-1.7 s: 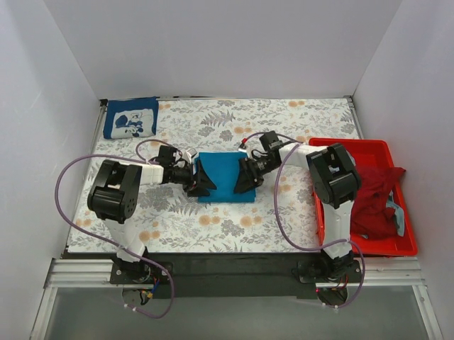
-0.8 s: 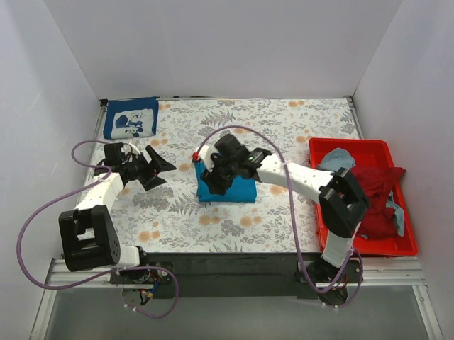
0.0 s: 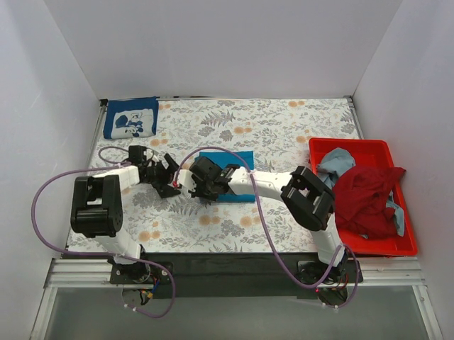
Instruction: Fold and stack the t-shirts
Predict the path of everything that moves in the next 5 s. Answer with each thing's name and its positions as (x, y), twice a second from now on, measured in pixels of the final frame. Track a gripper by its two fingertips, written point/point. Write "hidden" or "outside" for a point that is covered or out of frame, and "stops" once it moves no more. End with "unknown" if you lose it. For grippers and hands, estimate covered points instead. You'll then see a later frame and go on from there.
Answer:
folded teal t-shirt: (226, 177) (222, 175) (219, 173) (188, 139) (166, 114) (163, 110) (158, 104) (154, 99) (152, 100) (147, 105) (149, 103)
robot's left gripper: (180, 192)/(191, 176) (202, 181)/(211, 166) (204, 167)/(206, 166) (179, 123)/(180, 123) (157, 105)/(158, 105) (154, 99)/(156, 99) (152, 96)/(153, 97) (144, 89)/(146, 89) (141, 89)/(143, 89) (137, 98)/(139, 98) (139, 91)/(141, 91)
robot's right gripper: (206, 195)/(206, 195) (203, 186)/(203, 186) (201, 192)/(205, 180) (229, 171)/(241, 153) (231, 175)/(243, 156) (232, 176)/(243, 157) stops

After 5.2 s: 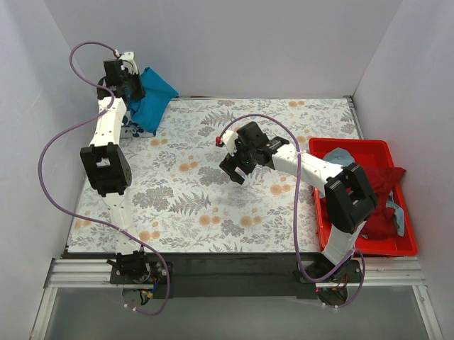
folded teal t-shirt: (152, 101) (157, 95) (160, 98) (157, 103) (144, 105) (136, 111) (133, 113) stops
robot's left gripper: (143, 92)/(145, 92) (148, 88)/(150, 87) (153, 88)/(155, 88) (147, 95)/(148, 95) (133, 99)/(135, 98) (122, 106)/(124, 106) (120, 107)/(122, 108) (105, 105)/(116, 106) (97, 99)/(103, 99) (110, 112)/(114, 112) (104, 122)/(117, 120)
robot's right gripper: (232, 179)/(243, 161) (232, 179)/(244, 161) (232, 179)/(244, 161) (232, 179)/(244, 161) (232, 180)/(243, 162) (232, 182)/(243, 164) (232, 183)/(243, 165) (233, 183)/(243, 166) (238, 183)/(249, 167) (238, 184)/(250, 168) (241, 183)/(253, 167)

